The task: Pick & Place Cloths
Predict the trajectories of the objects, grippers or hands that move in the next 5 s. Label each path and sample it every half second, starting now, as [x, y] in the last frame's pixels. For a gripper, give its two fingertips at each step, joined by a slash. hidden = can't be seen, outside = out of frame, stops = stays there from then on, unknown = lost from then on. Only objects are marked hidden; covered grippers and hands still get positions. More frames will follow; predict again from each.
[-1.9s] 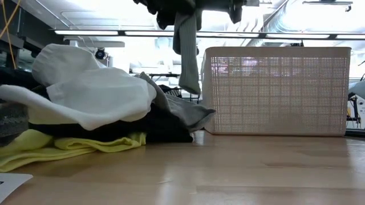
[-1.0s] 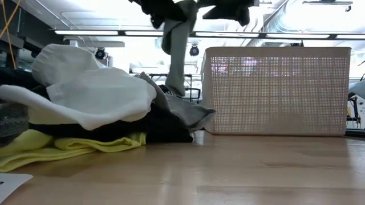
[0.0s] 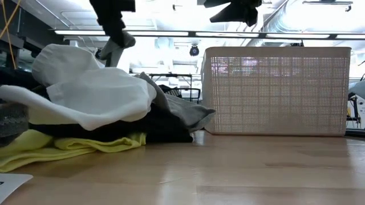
gray ribbed sock: [114, 56] [108, 67] hidden hidden hidden hidden hidden hidden hidden hidden hidden
black wire basket: [149, 109] [149, 109] [149, 109] [149, 109] [150, 108] [152, 104] [154, 99] [154, 101] [151, 107] stops
robot's left gripper: [123, 46]/[123, 47] [113, 60]/[114, 60] [113, 75]/[113, 75] [112, 85]/[112, 85] [106, 93]/[106, 93] [102, 97]/[102, 98] [100, 100]/[100, 101] [100, 100]/[100, 100] [101, 93]/[101, 94] [100, 95]/[101, 96] [98, 97]/[99, 98]
robot's right gripper: [206, 7]/[211, 20] [206, 7]/[211, 20] [208, 12]/[213, 24] [210, 15]/[214, 26] [212, 18]/[216, 29] [213, 24]/[218, 32] [214, 26]/[220, 32] [214, 26]/[220, 32] [214, 26]/[221, 32] [214, 32]/[221, 38] [215, 34]/[222, 39]

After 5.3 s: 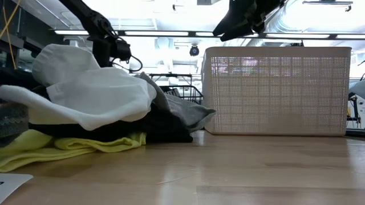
robot's left gripper: [97, 99]/[98, 100] [99, 101]/[100, 102] [100, 110]/[101, 111] [99, 111]/[101, 111] [101, 107]/[102, 107] [97, 110]/[98, 109] [99, 115]/[102, 114] [96, 103]/[106, 101] [102, 76]/[111, 71] [115, 50]/[120, 42] [119, 42]/[123, 33]
robot's right gripper: [215, 34]/[222, 39] [215, 34]/[222, 39] [218, 39]/[224, 43] [218, 38]/[225, 43] [218, 38]/[224, 43] [218, 38]/[224, 43] [217, 35]/[222, 44] [219, 35]/[224, 46] [209, 49]/[212, 59] [202, 101]/[209, 101] [197, 111]/[204, 110]

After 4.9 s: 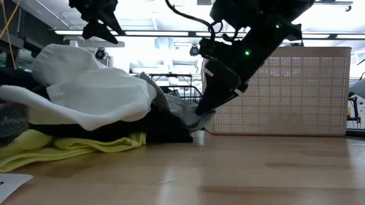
gray cloth with tag: [177, 105] [177, 105] [183, 94] [188, 57] [193, 20] [199, 20] [205, 20] [205, 20] [202, 22] [194, 30] [191, 28]
robot's left gripper: [117, 43]/[122, 34] [119, 38]/[122, 28] [119, 35]/[122, 24] [134, 28]/[135, 15] outside outside outside outside [193, 10]/[198, 7] [189, 12]/[197, 12] [192, 14]/[197, 10]
robot's right gripper: [198, 113]/[206, 110] [199, 112]/[201, 111] [206, 86]/[206, 86] [218, 3]/[218, 3] outside outside outside outside outside outside outside

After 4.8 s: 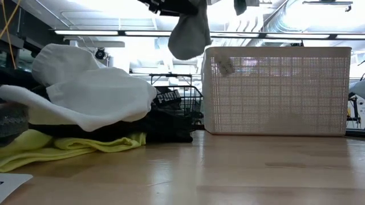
gray cloth with tag: [191, 28] [191, 29] [187, 33] [164, 41] [118, 56] hidden hidden hidden hidden hidden hidden
robot's left gripper: [192, 14]/[198, 10] [193, 13]/[195, 12] [192, 17]/[192, 17] [164, 29]/[165, 29] [116, 43]/[116, 43] [94, 66]/[94, 66] [92, 79]/[92, 79] [96, 95]/[96, 95] [92, 109]/[93, 109] [91, 121]/[91, 121] [91, 122]/[93, 123]
robot's right gripper: outside outside outside outside outside/[208, 4] outside/[208, 5] outside/[208, 5] outside/[209, 9] outside/[211, 14] stops

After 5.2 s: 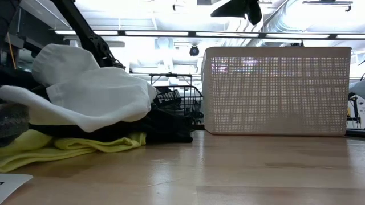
robot's left gripper: [90, 119]/[94, 121] [89, 103]/[98, 105] [84, 98]/[89, 99] [80, 105]/[80, 105] [88, 107]/[88, 107] [92, 111]/[92, 111] [94, 112]/[94, 112] [97, 105]/[97, 105] [101, 90]/[106, 90] [96, 61]/[99, 57] [88, 41]/[80, 30]
robot's right gripper: outside/[211, 14] outside/[211, 14] outside/[211, 14] outside/[211, 14] outside/[211, 14] outside/[211, 14] outside/[211, 16] [203, 0]/[212, 17] [203, 0]/[212, 18] [204, 1]/[212, 19] [209, 10]/[215, 27]

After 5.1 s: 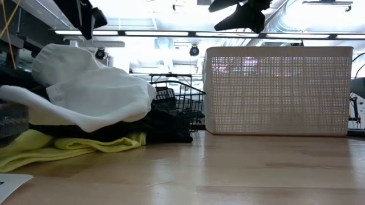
white cloth: [86, 91] [86, 91] [86, 91] [87, 92] [103, 64] [141, 38] [146, 41] [147, 70] [151, 87] [149, 99] [148, 106]
robot's left gripper: [88, 38]/[77, 26] [76, 48]/[57, 34] [60, 62]/[33, 48] [53, 72]/[51, 71] [96, 23]/[96, 23] outside [147, 2]/[147, 2] [145, 41]/[145, 41] [145, 70]/[145, 70] [140, 92]/[141, 92] [134, 109]/[134, 109]
robot's right gripper: [210, 12]/[216, 28] [217, 5]/[219, 21] stops

